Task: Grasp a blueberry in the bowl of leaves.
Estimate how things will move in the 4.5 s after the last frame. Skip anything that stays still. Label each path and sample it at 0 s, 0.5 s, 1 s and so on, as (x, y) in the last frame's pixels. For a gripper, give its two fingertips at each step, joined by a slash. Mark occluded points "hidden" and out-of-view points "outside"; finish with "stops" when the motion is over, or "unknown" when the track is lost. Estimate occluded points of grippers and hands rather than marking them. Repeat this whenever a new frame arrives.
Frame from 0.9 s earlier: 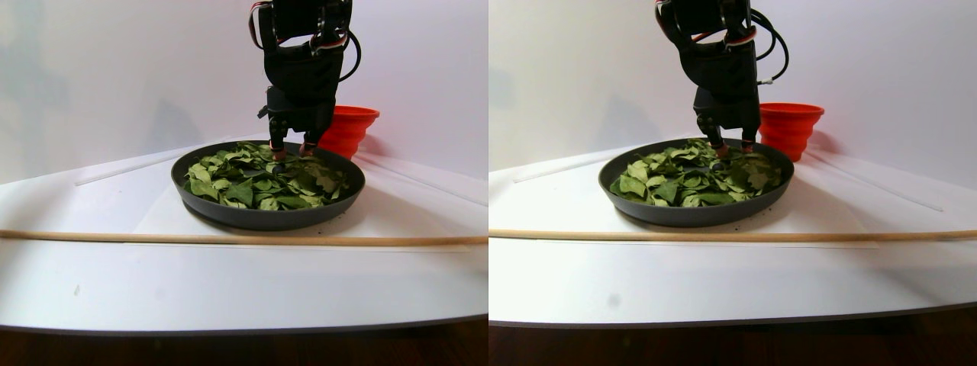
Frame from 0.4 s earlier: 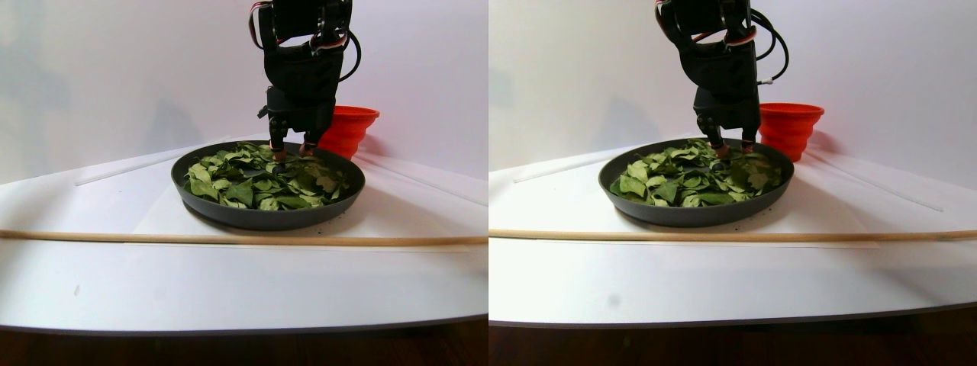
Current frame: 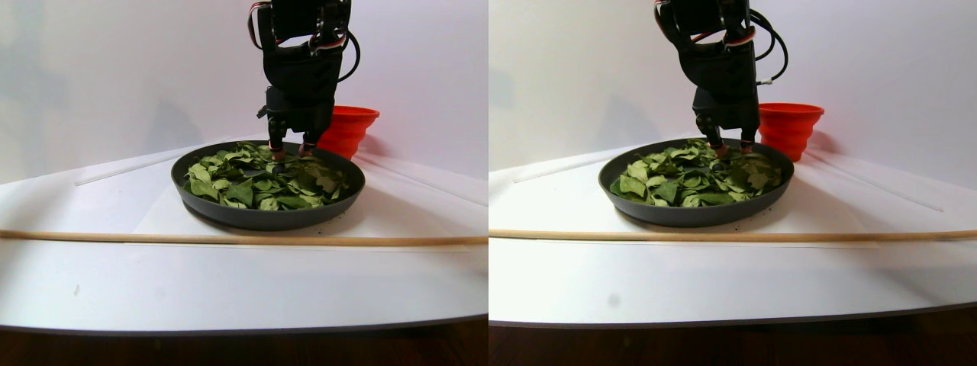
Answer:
black robot gripper: (279, 160)/(305, 157) (270, 165)/(298, 162) (261, 169)/(292, 166) (263, 171)/(293, 168) (265, 172)/(293, 169) (266, 171)/(292, 169) (267, 171)/(292, 169) stops

